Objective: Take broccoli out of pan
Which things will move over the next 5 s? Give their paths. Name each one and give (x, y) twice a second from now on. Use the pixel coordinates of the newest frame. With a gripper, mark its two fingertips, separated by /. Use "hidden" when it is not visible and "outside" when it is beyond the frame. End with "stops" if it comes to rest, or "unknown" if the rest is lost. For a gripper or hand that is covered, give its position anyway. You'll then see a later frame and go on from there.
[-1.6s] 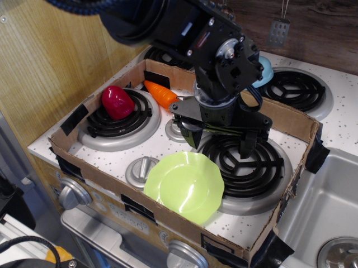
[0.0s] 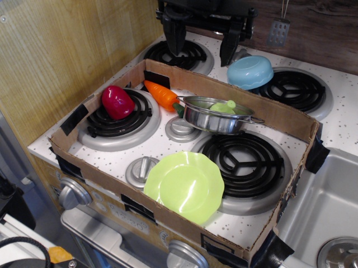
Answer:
green toy broccoli: (223, 112) (223, 112) (223, 112) (223, 112) (223, 112) (222, 111) (221, 111) (214, 106) (204, 80) (179, 67) (139, 101)
black robot gripper: (176, 55)/(224, 66) (187, 73)/(232, 80) (202, 92)/(243, 98) (201, 98)/(242, 103) (200, 109)/(240, 112) (200, 116)/(240, 120) (199, 120)/(237, 123) (199, 112)/(228, 116) (187, 87)/(219, 93) (159, 75)/(196, 81) (120, 111)/(156, 114)

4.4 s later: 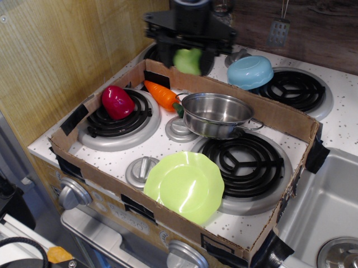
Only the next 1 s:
green toy broccoli: (188, 61) (145, 93) (114, 133)
black robot gripper: (168, 68)/(205, 75) (125, 103)/(162, 107) (98, 143)/(132, 144)

